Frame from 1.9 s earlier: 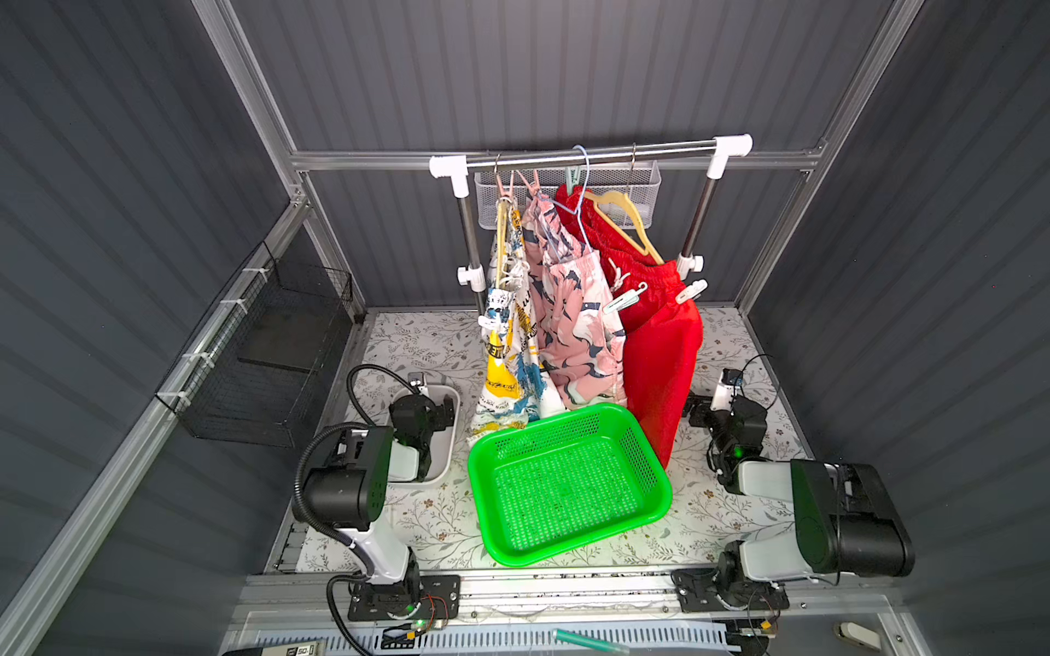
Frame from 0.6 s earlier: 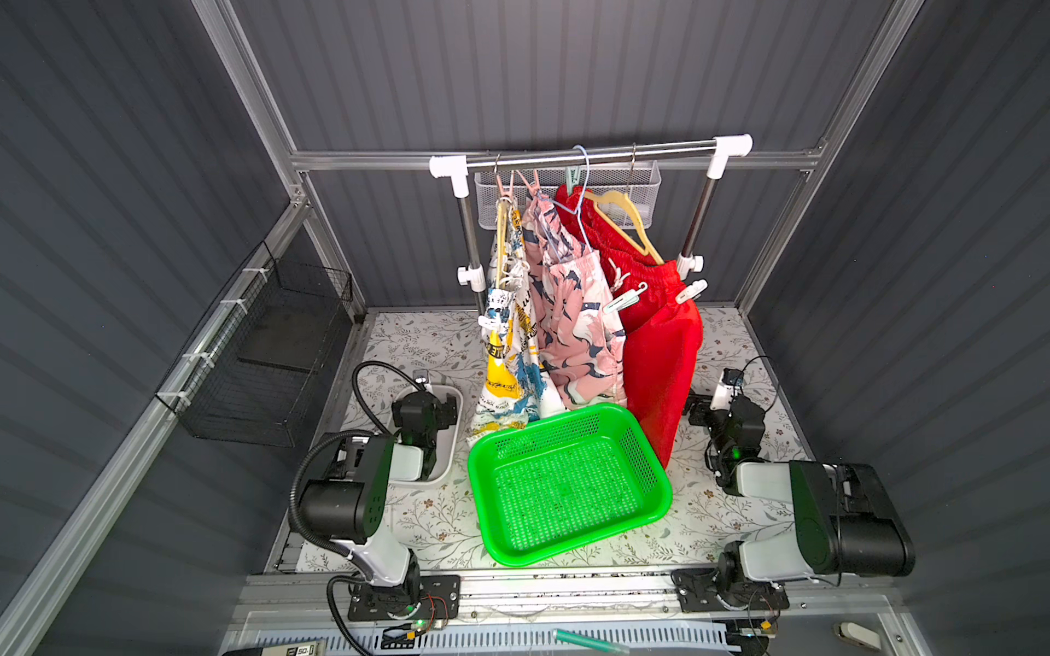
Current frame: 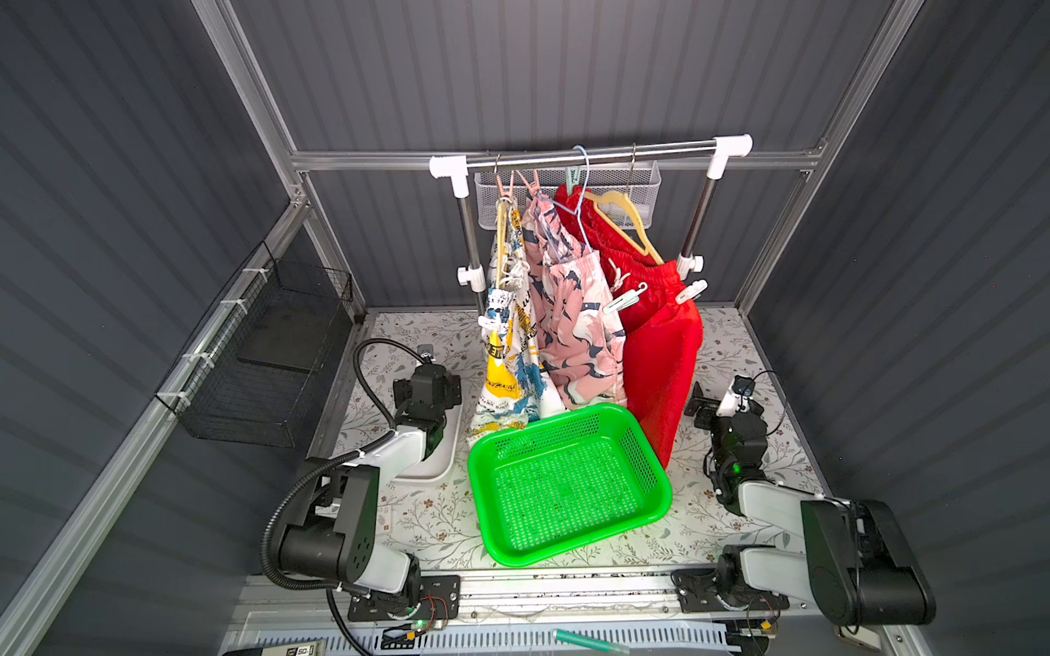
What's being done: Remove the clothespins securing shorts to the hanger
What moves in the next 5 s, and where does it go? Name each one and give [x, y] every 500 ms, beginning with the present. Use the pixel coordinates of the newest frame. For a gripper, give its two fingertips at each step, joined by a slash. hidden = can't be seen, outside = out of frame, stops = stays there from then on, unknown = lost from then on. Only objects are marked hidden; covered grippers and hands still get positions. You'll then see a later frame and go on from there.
blue and yellow printed shorts: [510, 341] [510, 341] [510, 341] [510, 341] [510, 341] [510, 341] [512, 341] [522, 338] [532, 335] stops
wooden hanger: [500, 244] [500, 244] [500, 244] [500, 244] [500, 244] [500, 244] [502, 244] [515, 243] [527, 241] stops
white clothespin: [491, 323] [491, 323] [491, 323] [491, 323] [491, 323] [491, 323] [493, 322] [519, 319] [546, 317] stops
robot's left gripper: [407, 381]/[446, 378] [409, 358]/[450, 351] [427, 379]/[468, 373] [445, 385]/[484, 382] [444, 414]/[483, 409] [462, 420]/[496, 408] [479, 383]/[510, 371] [500, 358]/[529, 348] [500, 359]/[531, 351] [469, 385]/[506, 378] [463, 404]/[501, 398]
robot's right gripper: [696, 384]/[738, 391] [708, 364]/[751, 376] [692, 370]/[730, 379] [671, 385]/[709, 386] [648, 413]/[687, 406] [644, 404]/[680, 407] [652, 398]/[685, 404] [655, 400]/[688, 405] [653, 405]/[686, 407] [637, 427]/[672, 419] [583, 472]/[618, 447]

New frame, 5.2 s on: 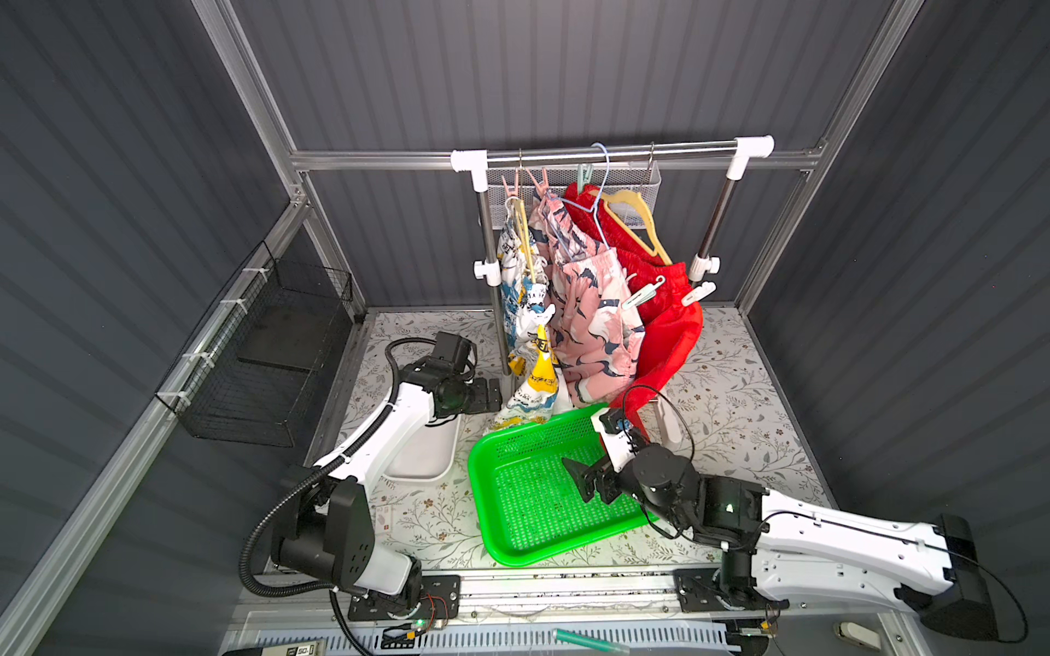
blue and yellow printed shorts: [530, 335] [530, 335] [530, 333] [530, 332] [532, 330] [533, 327] [532, 325] [531, 323] [534, 321] [556, 321] [577, 346]
wooden hanger: [525, 241] [525, 241] [526, 241] [526, 241] [528, 241] [528, 241] [526, 238] [524, 234] [528, 230] [559, 226] [577, 259]
pink clothespin: [512, 187] [512, 187] [511, 187] [510, 187] [507, 187] [504, 187] [494, 188] [481, 189] [477, 188] [505, 179] [517, 216]
white clothespin: [543, 317] [542, 317] [545, 315] [550, 314] [562, 310] [569, 307] [575, 303] [580, 298] [594, 294] [641, 297] [669, 328]
robot's left gripper: [463, 405]/[501, 401] [467, 414]/[504, 410] [472, 415]/[508, 412] [473, 415]/[509, 412] [469, 395]/[506, 393] [465, 371]/[504, 371] [464, 375]/[503, 375] stops
robot's right gripper: [564, 459]/[600, 431] [545, 430]/[584, 401] [534, 374]/[582, 352] [532, 342]/[578, 324] [557, 327]/[586, 314] [552, 328]/[566, 321] [555, 323]/[558, 321] [562, 313]/[564, 312] [572, 308]/[575, 307] [612, 315]/[615, 314] [630, 346]/[632, 345]

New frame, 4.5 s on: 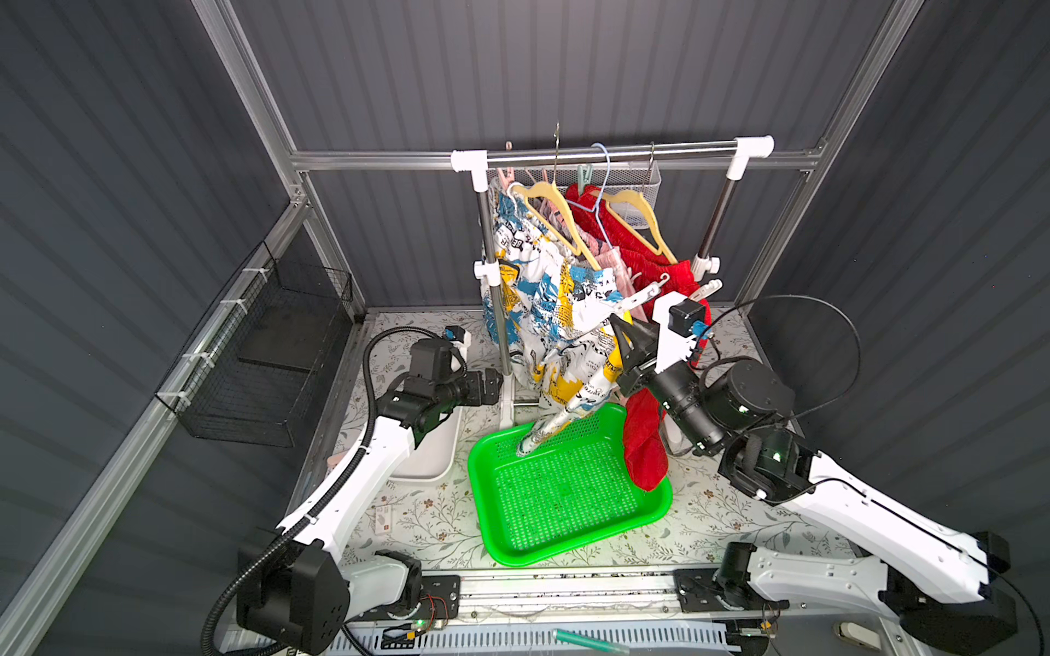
blue and yellow printed shorts: [556, 321] [577, 346] [597, 371] [604, 375] [610, 379] [609, 381] [608, 384] [602, 389] [596, 394] stops
wooden hanger: [559, 226] [577, 259] [594, 292] [592, 290] [591, 289] [586, 291] [582, 292] [574, 293] [567, 291] stops
pink clothespin: [505, 179] [517, 216] [528, 253] [522, 254] [515, 256] [506, 256] [496, 256] [481, 258] [467, 261] stops
white clothespin: [641, 297] [669, 328] [697, 359] [704, 351] [710, 343] [721, 345] [731, 347] [735, 345] [732, 341] stops
robot's left gripper: [464, 377]/[502, 379] [463, 380]/[501, 381] [461, 381]/[500, 383] [459, 408]/[497, 408] [463, 435]/[501, 442] [454, 435]/[492, 443] [457, 416]/[498, 422] [479, 383]/[520, 393] [513, 372]/[514, 372] [455, 372]/[480, 373] [448, 378]/[481, 373]
robot's right gripper: [612, 315]/[615, 314] [630, 346]/[632, 345] [670, 375]/[672, 373] [688, 373]/[690, 371] [683, 364]/[684, 362] [681, 370]/[683, 367] [681, 377]/[682, 375] [703, 371]/[705, 369] [688, 369]/[689, 366] stops

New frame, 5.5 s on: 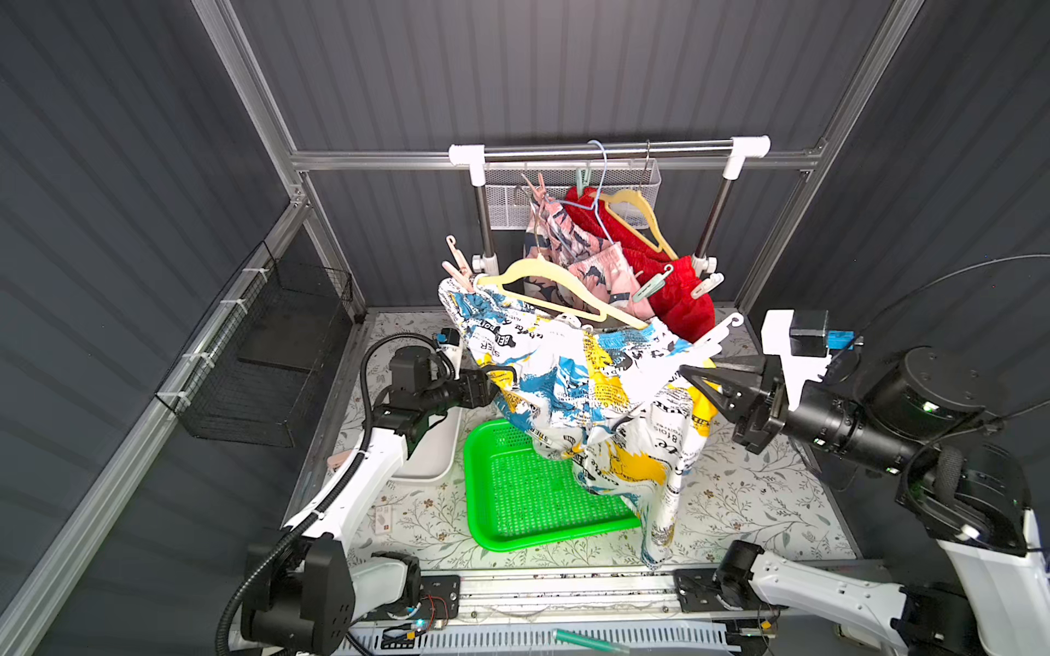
blue and yellow printed shorts: [587, 394] [584, 388] [578, 383] [567, 378] [562, 386] [558, 401] [558, 414] [556, 425] [554, 435] [550, 446] [547, 463]
wooden hanger: [558, 292] [553, 286] [549, 268] [534, 257] [523, 280] [519, 291] [520, 309] [527, 335] [535, 356] [537, 374] [530, 402]
pink clothespin: [458, 266] [457, 260] [463, 251] [438, 250] [431, 278] [427, 296] [434, 313] [446, 326] [458, 336] [466, 350] [459, 382]
white clothespin: [719, 333] [714, 326] [700, 294] [688, 279] [669, 289] [658, 299] [657, 314] [653, 353] [652, 386] [645, 407] [630, 433]
robot's left gripper: [484, 374]/[505, 376] [498, 367]/[498, 367] [509, 395]/[509, 395] [512, 406]/[512, 406] [519, 428]/[519, 428] [523, 437]/[523, 437] [522, 451]/[522, 451] [518, 449]/[518, 449] [487, 455]/[511, 454] [454, 448]/[485, 442] [433, 409]/[465, 392]
robot's right gripper: [678, 365]/[679, 363] [675, 360]/[676, 357] [663, 338]/[665, 336] [654, 315]/[655, 313] [643, 327]/[643, 325] [638, 331]/[638, 329] [636, 346]/[636, 345] [630, 376]/[630, 374] [634, 404]/[634, 402] [628, 418]/[628, 417] [619, 440]/[620, 438]

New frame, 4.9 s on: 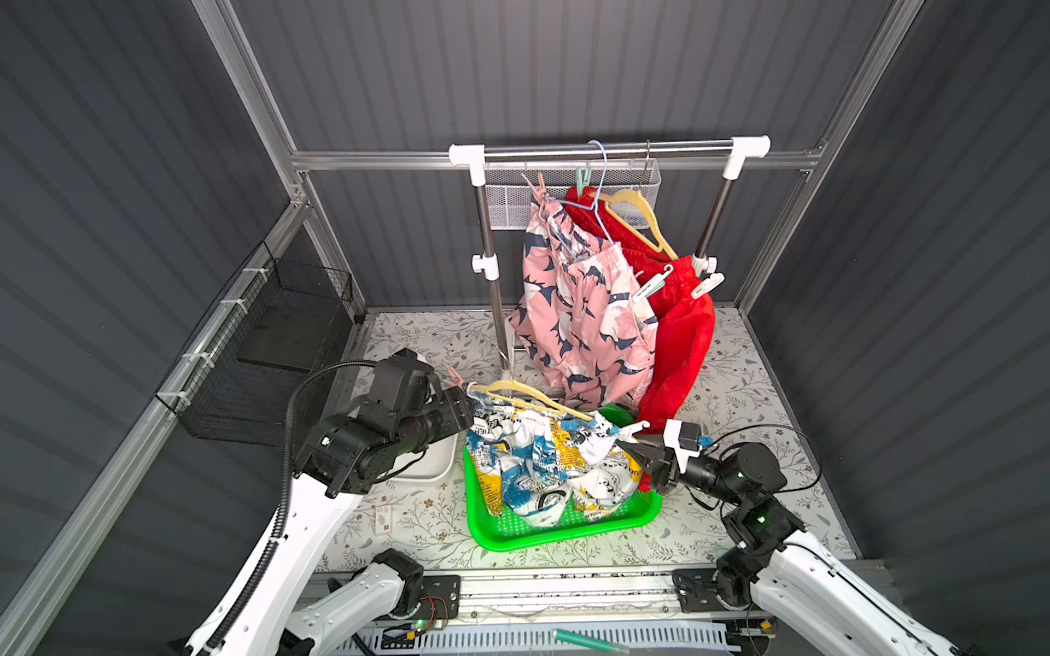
pink clothespin: [458, 380] [461, 388] [462, 391] [461, 393] [461, 393] [460, 394] [458, 395] [451, 391] [444, 402] [438, 425] [432, 438]
robot's left gripper: [440, 417]/[473, 403] [423, 398]/[455, 374] [433, 388]/[460, 360] [438, 392]/[460, 363] [445, 403]/[460, 374] [451, 400]/[462, 376] [448, 397]/[454, 382] [439, 390]/[443, 382] [412, 393]/[417, 385] [418, 425]/[425, 418] [417, 433]/[425, 428]

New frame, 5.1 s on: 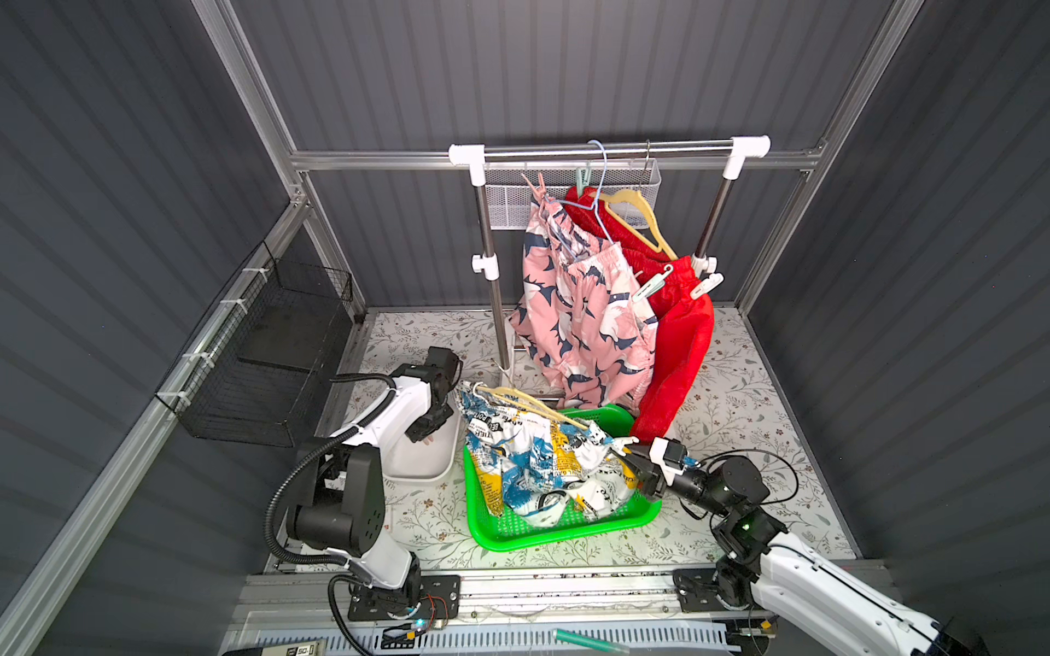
white clothespin: [622, 443] [620, 442] [619, 441] [619, 437] [620, 432] [620, 430] [620, 428] [620, 425] [620, 421] stops
robot's left gripper: [417, 432]/[425, 426] [422, 445]/[438, 437] [401, 423]/[441, 403] [420, 402]/[459, 389] [467, 379]/[496, 382] [492, 367]/[514, 375] [510, 368]/[526, 376] [520, 367]/[525, 369] stops
robot's right gripper: [612, 448]/[613, 445] [610, 448]/[611, 446] [610, 448]/[611, 445] [610, 445]/[611, 443] [611, 440]/[612, 439] [611, 440]/[612, 438] [611, 438]/[612, 436] [610, 438]/[611, 436] [606, 444]/[614, 428] [606, 449]/[621, 420] [603, 433]/[617, 409]

